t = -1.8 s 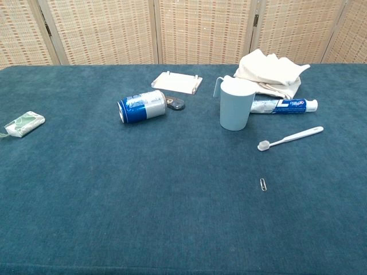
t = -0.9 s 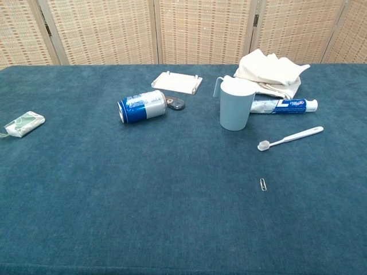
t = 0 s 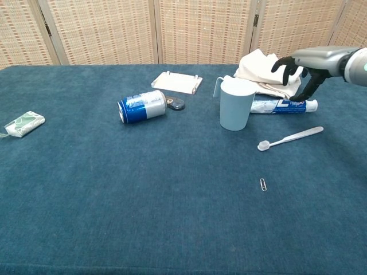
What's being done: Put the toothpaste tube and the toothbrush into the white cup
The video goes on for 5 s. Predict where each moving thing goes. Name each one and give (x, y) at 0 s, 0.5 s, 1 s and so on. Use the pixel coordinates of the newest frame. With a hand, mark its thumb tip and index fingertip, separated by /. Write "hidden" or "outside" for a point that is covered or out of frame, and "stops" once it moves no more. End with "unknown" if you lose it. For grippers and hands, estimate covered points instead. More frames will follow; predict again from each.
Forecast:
blue and white toothpaste tube: (283, 106) (283, 106) (282, 107) (281, 110) (286, 99) (290, 73) (260, 30) (228, 34) (226, 55) (231, 68) (230, 76)
black and silver robot hand: (291, 99)/(272, 70) (278, 110)/(261, 87) (272, 117)/(259, 99) (269, 118)/(260, 104) (274, 102)/(268, 89) (280, 69)/(278, 55) (259, 14)/(264, 3) (228, 15)/(232, 7) (225, 41)/(230, 26) (230, 57)/(234, 43) (233, 66)/(235, 48)

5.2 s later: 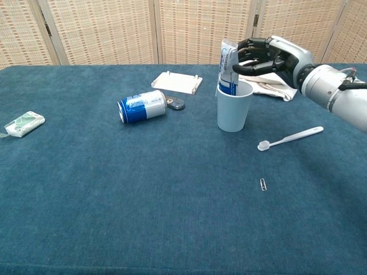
white toothbrush: (290, 139) (290, 139) (290, 139) (290, 139) (290, 139) (290, 139) (289, 138) (289, 121) (289, 79) (268, 48) (247, 42)
black and silver robot hand: (234, 68)/(235, 49) (249, 52)/(244, 33) (299, 59)/(288, 34) (307, 118)/(293, 104) (294, 139)/(283, 127) (293, 142)/(284, 133) (288, 143)/(283, 136) (286, 126)/(285, 119) (286, 83)/(288, 75) (265, 48)/(270, 40) (244, 36)/(250, 30)

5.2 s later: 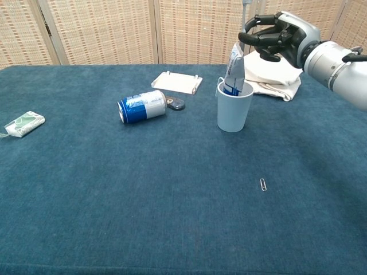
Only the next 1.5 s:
white toothbrush: (243, 44) (245, 58) (234, 81) (235, 81)
black and silver robot hand: (240, 36)/(245, 30) (245, 53)/(247, 44) (269, 55)/(260, 41) outside

